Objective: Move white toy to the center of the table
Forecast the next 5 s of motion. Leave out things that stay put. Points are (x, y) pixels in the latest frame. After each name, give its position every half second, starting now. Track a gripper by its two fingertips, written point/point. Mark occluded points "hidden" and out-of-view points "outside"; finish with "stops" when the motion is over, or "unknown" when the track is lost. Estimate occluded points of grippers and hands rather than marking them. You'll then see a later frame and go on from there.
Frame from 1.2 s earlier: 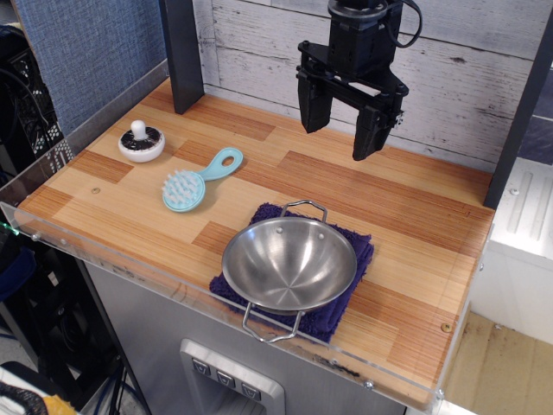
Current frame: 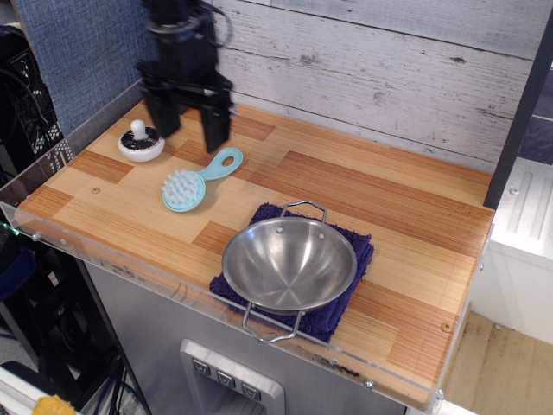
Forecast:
white toy mushroom: (141, 143) (141, 143) (141, 143) (141, 143) (140, 143) (139, 141) (152, 121) (169, 97) (232, 108) (359, 171) (412, 208)
black robot gripper: (167, 136)/(214, 151) (146, 131)/(194, 146) (125, 127)/(173, 141) (111, 124)/(159, 138) (118, 133)/(162, 146) (121, 143)/(161, 155) (136, 125)/(177, 137) (154, 100)/(196, 112) (217, 110)/(259, 124) (343, 171)/(383, 193) (392, 205)/(435, 234)

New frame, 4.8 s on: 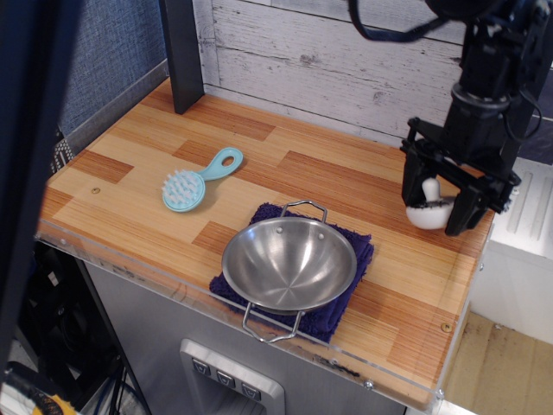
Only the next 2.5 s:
white toy mushroom: (430, 209) (385, 205) (367, 203) (361, 203) stops
black robot gripper: (412, 206)/(454, 234) (361, 205)/(408, 233) (346, 192)/(399, 217) (320, 151)/(377, 170) (259, 121)/(315, 137) (206, 102)/(261, 118)

